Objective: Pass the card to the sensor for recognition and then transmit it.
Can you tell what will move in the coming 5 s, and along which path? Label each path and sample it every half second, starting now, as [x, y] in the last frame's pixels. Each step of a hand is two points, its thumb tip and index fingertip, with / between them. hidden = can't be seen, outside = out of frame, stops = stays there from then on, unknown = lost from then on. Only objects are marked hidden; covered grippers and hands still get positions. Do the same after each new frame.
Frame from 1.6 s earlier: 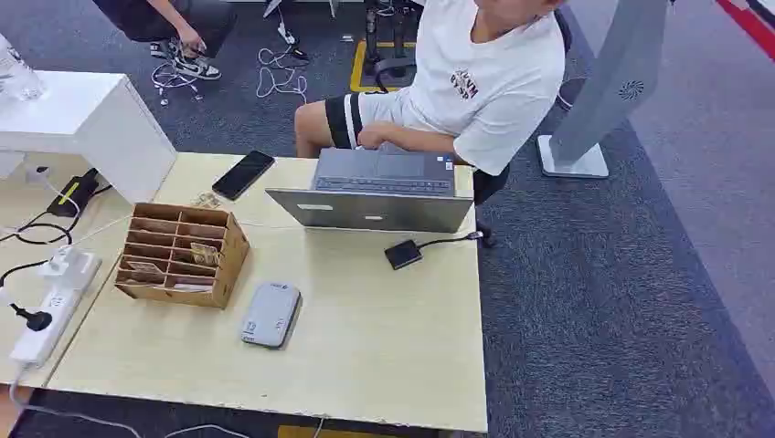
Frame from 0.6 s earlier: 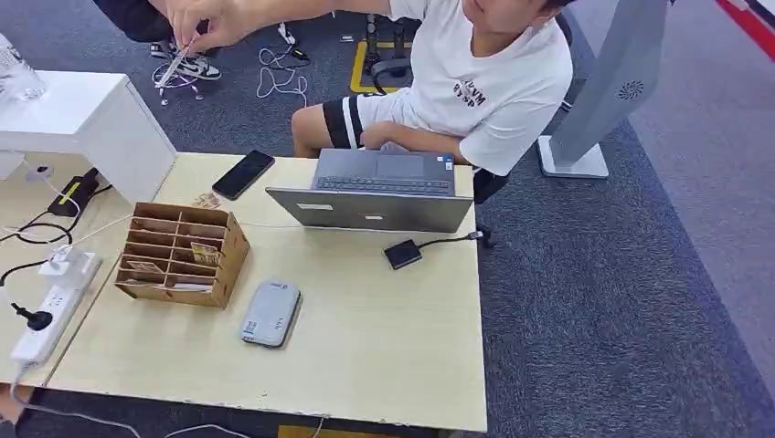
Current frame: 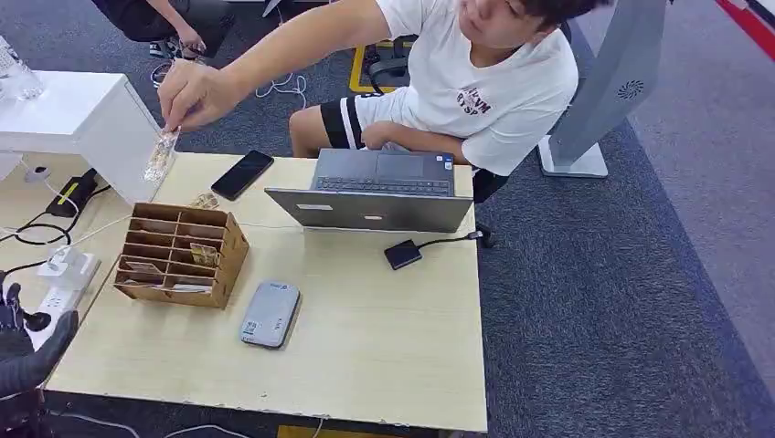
gold patterned card: [161, 155] [143, 168] [125, 181] [106, 178] [86, 164] [83, 162] [168, 194] [225, 226] [244, 255] [241, 293] [251, 304]
left robot hand: [73, 313]/[16, 286] [69, 274]/[21, 220] [65, 235]/[26, 153] [63, 202]/[37, 137] [62, 174]/[53, 154] [63, 169]/[57, 158] [157, 199]/[154, 188] [215, 229]/[215, 218] [231, 257]/[232, 246] [231, 294]/[235, 282] [241, 307]/[246, 296]
human hand (white-shirted person) on the left: [180, 126]/[170, 126] [164, 150]/[156, 148] [147, 174]/[142, 170] [147, 175]/[140, 170] [158, 161]/[144, 154] [307, 139]/[295, 141] [350, 139]/[339, 144] stops

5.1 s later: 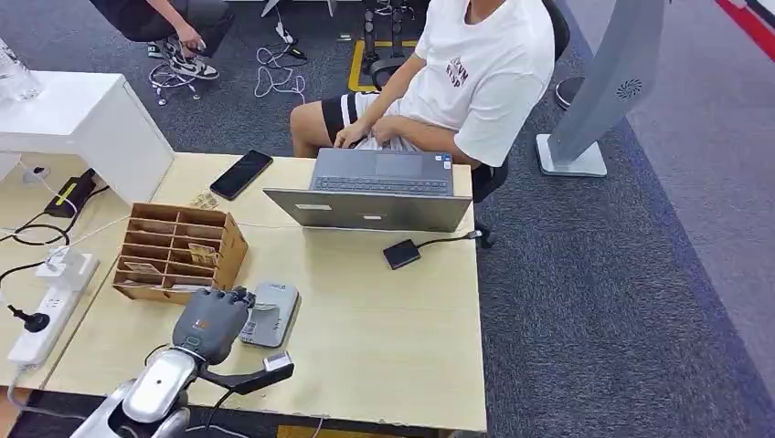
gold patterned card: [253, 305] [221, 231] [188, 157] [161, 99] [155, 105] [240, 173] [255, 177] [270, 182] [285, 186] stops
left robot hand: [243, 309]/[248, 298] [208, 236]/[209, 224] [172, 163]/[170, 151] [144, 106]/[139, 93] [142, 113]/[138, 98] [171, 156]/[153, 81] [168, 216]/[156, 142] [164, 275]/[160, 202] [161, 335]/[163, 263] [161, 323]/[160, 251] [161, 311]/[157, 239]
human hand (white-shirted person) on the left: [351, 142]/[341, 146] [306, 128]/[291, 118] [261, 115]/[241, 90] [223, 109]/[194, 75] [214, 134]/[161, 111] [251, 161]/[237, 167] [283, 155]/[271, 161] [316, 149]/[305, 154] [349, 143]/[339, 148] stops

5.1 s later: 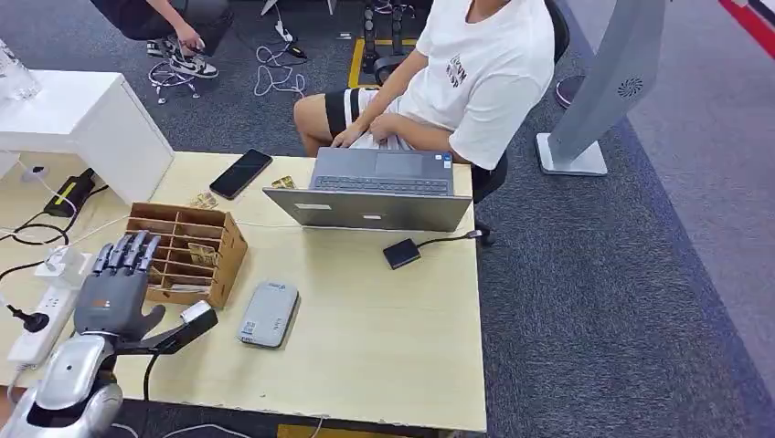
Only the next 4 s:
pale patterned card: [189, 288] [189, 288] [183, 289] [181, 282] [197, 255] [187, 172] [170, 98] [168, 116] [194, 145]
left robot hand: [161, 309]/[156, 237] [168, 308]/[166, 247] [164, 300]/[165, 276] [163, 287]/[160, 273] [179, 261]/[176, 248] [171, 179]/[169, 164] [157, 106]/[156, 87] [155, 123]/[151, 87] [165, 143]/[154, 63]
human hand (white-shirted person) on the left: [349, 143]/[339, 148] [349, 143]/[339, 148] [349, 143]/[339, 148] [349, 143]/[339, 148] [337, 142]/[325, 146] [263, 128]/[245, 119] [197, 117]/[167, 95] [218, 133]/[171, 114] [202, 138]/[190, 144]

